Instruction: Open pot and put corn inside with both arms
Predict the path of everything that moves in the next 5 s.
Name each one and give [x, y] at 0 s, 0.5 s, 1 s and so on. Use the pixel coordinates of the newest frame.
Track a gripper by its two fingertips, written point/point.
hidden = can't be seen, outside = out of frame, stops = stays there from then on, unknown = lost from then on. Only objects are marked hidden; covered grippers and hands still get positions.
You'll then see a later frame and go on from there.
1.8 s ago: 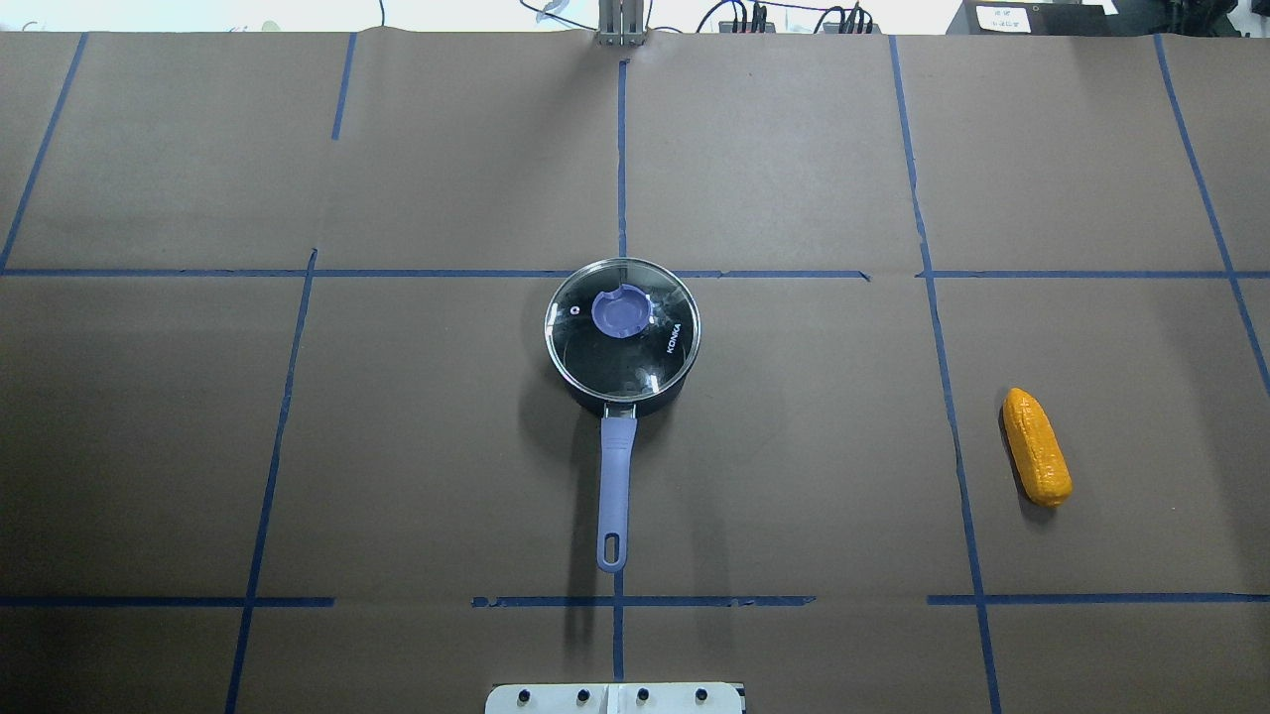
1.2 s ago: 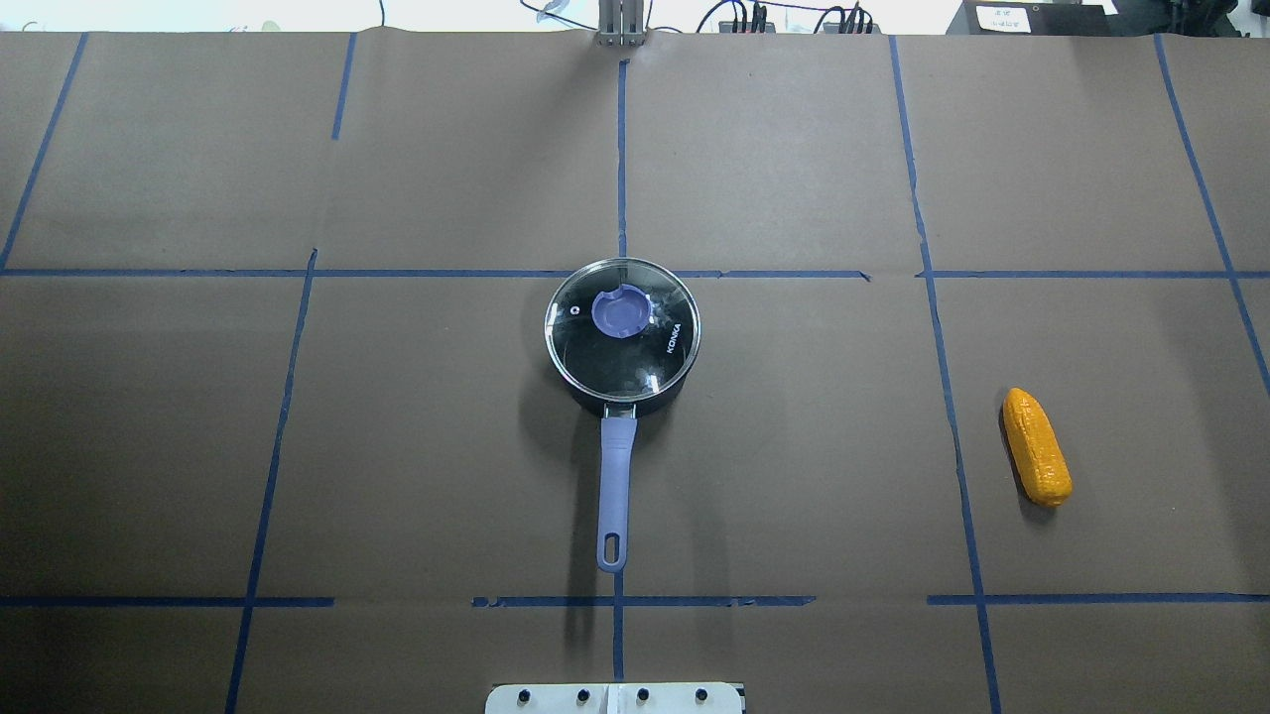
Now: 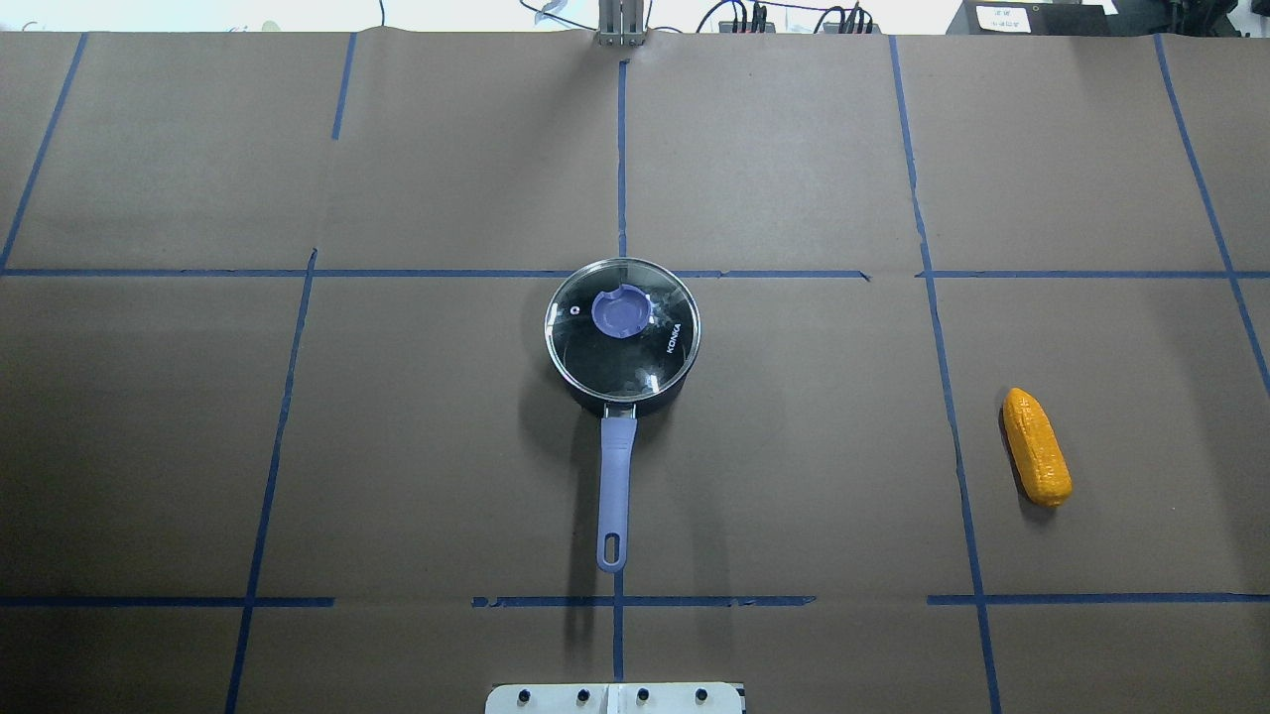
robot's left gripper: outside outside outside/[36, 279] [159, 281]/[260, 285] [325, 277]/[429, 277] [477, 283]/[571, 277] [557, 288]/[643, 279] [580, 300]/[663, 292] [583, 310]/[663, 303] stops

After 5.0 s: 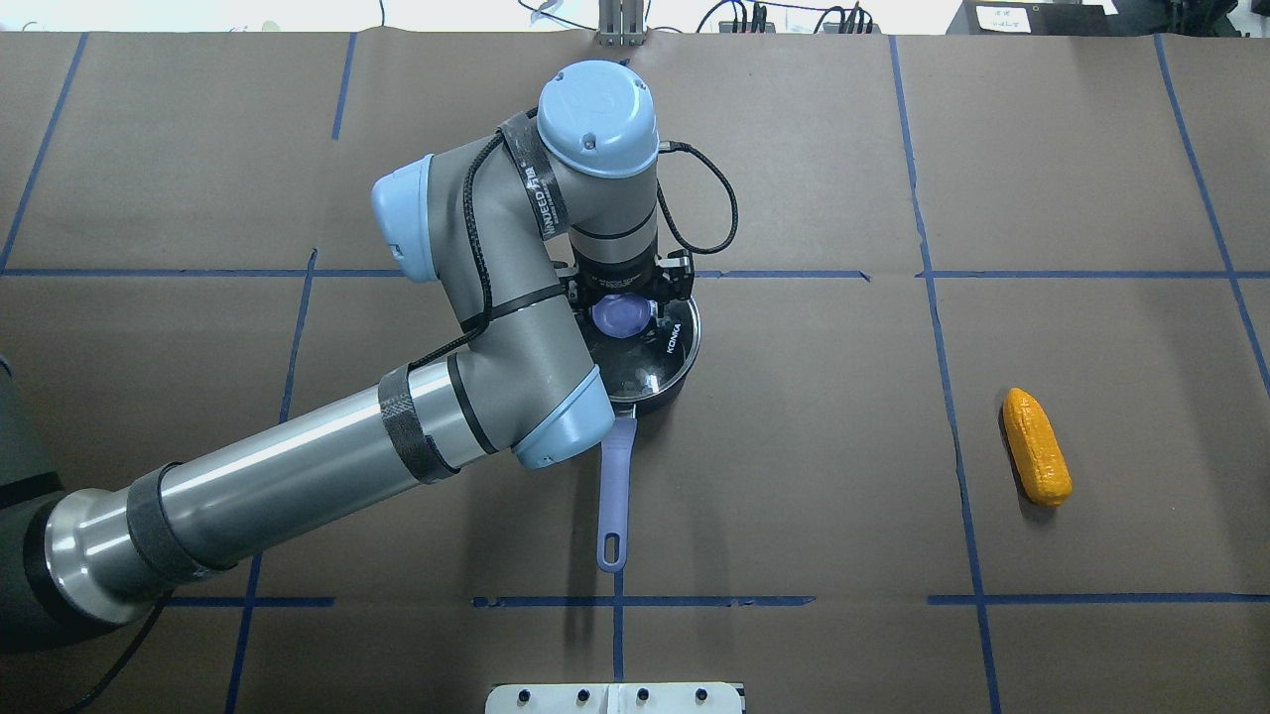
glass lid with blue knob: [623, 329] [623, 328] [617, 324] [546, 310] [425, 292] [399, 312] [406, 340] [419, 357] [417, 361] [409, 366] [401, 371]
robot's left gripper: [588, 315]/[658, 309] [592, 313]/[649, 308] [576, 305]/[637, 299] [480, 287]/[542, 285] [388, 270]/[449, 273] [364, 290]/[425, 294] [371, 322]/[427, 324] [388, 346]/[439, 345] [387, 348]/[438, 347] [373, 355]/[424, 354] [369, 357]/[421, 356]
robot's right gripper: outside outside outside outside [1261, 259]/outside [1152, 274]/[1225, 286] [1070, 313]/[1143, 324] [1042, 338]/[1115, 347] [1031, 370]/[1104, 376] [1021, 392]/[1095, 395] [1016, 403]/[1090, 407]

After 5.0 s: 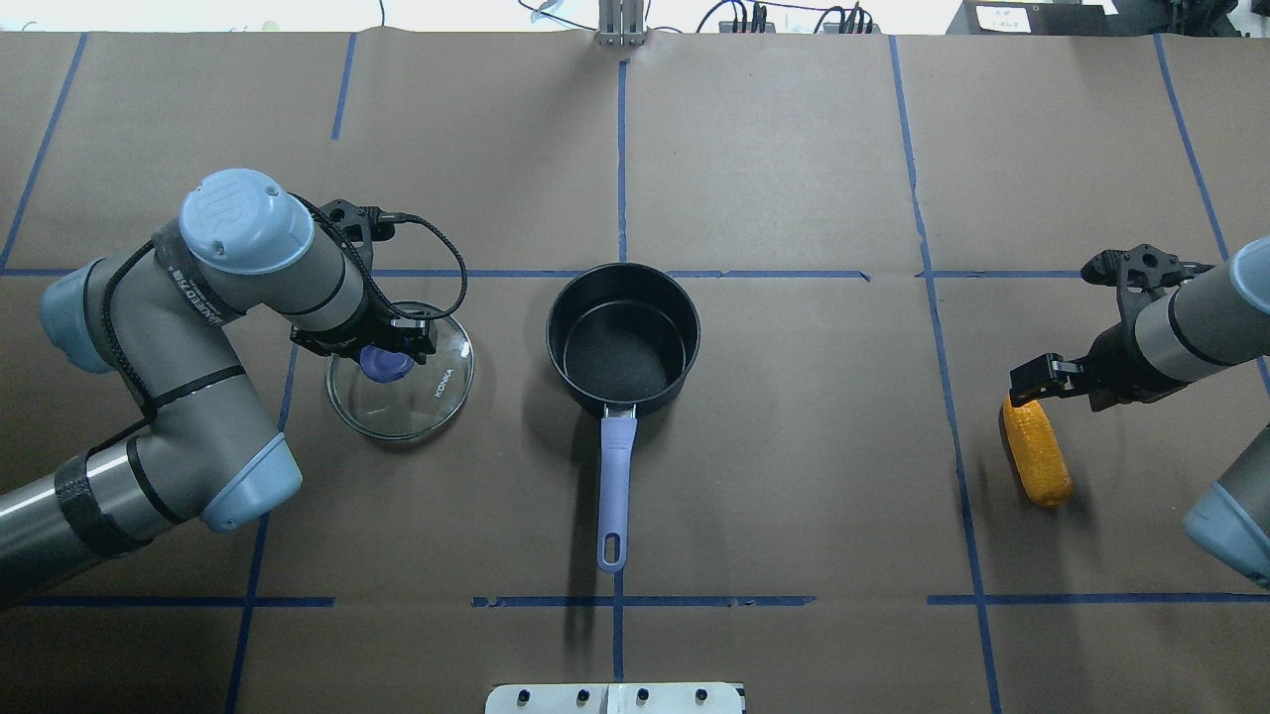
yellow corn cob: [1036, 446] [1036, 446] [1036, 446] [1029, 425] [1019, 397] [933, 340] [770, 317] [663, 315] [639, 335] [631, 349] [631, 349]
robot's left gripper: [369, 357]/[421, 356] [356, 347]/[430, 346] [342, 347]/[422, 344] [338, 341]/[420, 339] [309, 319]/[392, 320] [218, 283]/[300, 291] [139, 259]/[221, 275] [69, 236]/[149, 260] [13, 225]/[90, 248] outside outside
robot's right gripper: [1016, 403]/[1090, 406] [1004, 430]/[1077, 429] [1004, 450]/[1073, 448] [1024, 445]/[1054, 444] [1010, 407]/[1041, 407] [894, 331]/[928, 332] [743, 311]/[778, 313] [626, 317]/[660, 321] [617, 337]/[650, 342] [589, 323]/[665, 336] [634, 265]/[715, 282]

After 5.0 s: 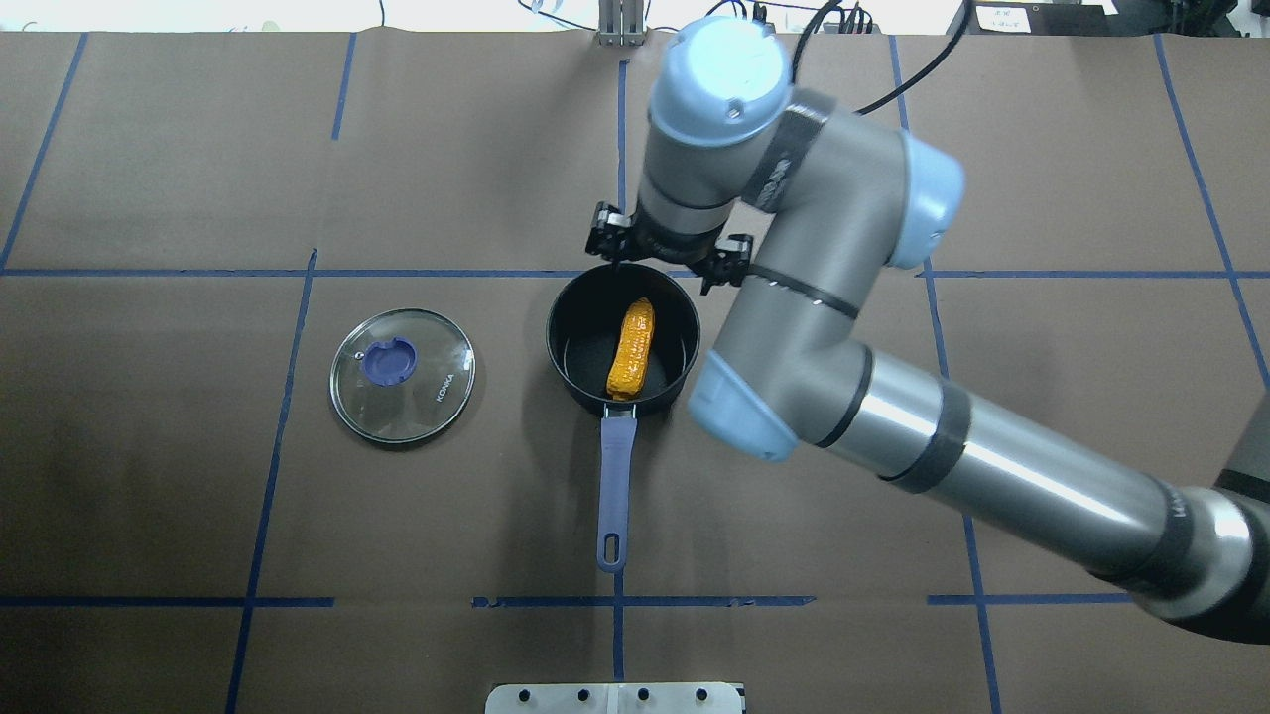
robot's right gripper: [631, 267]/[712, 284] [841, 214]/[925, 221] [1023, 180]/[1104, 174] [1195, 174]/[1268, 165] outside outside outside stops

